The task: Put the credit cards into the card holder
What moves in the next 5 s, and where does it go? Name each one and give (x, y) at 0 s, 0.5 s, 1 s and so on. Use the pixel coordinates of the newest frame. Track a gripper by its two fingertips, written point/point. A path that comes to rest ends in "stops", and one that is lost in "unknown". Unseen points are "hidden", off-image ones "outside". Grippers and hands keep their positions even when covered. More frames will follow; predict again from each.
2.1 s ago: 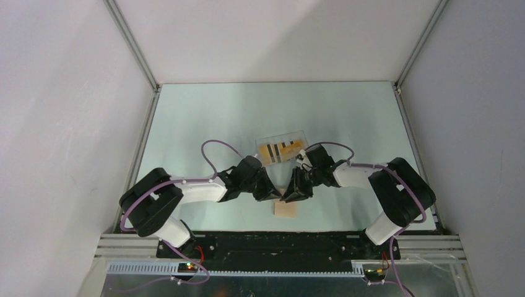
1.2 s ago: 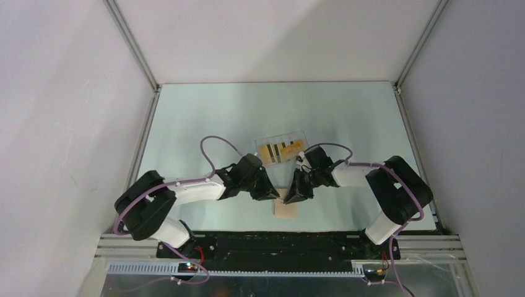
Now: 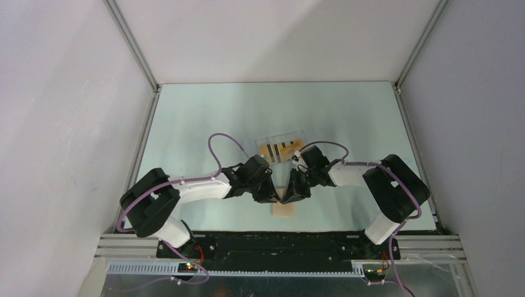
robot's left gripper: (277, 200)/(280, 200) (276, 199)/(276, 199) (274, 199)/(275, 199) (276, 199)/(277, 199) (278, 201)/(278, 200) (277, 201)/(277, 201) (277, 201)/(277, 201) (275, 200)/(276, 200) (260, 181)/(273, 175) (195, 159)/(210, 151) (175, 168)/(198, 163)
robot's right gripper: (282, 202)/(282, 202) (280, 200)/(280, 200) (281, 200)/(281, 200) (282, 201)/(282, 201) (282, 202)/(282, 202) (281, 202)/(281, 202) (279, 202)/(279, 202) (279, 202)/(279, 202) (282, 184)/(298, 186) (336, 158)/(358, 164) (351, 163)/(374, 167)

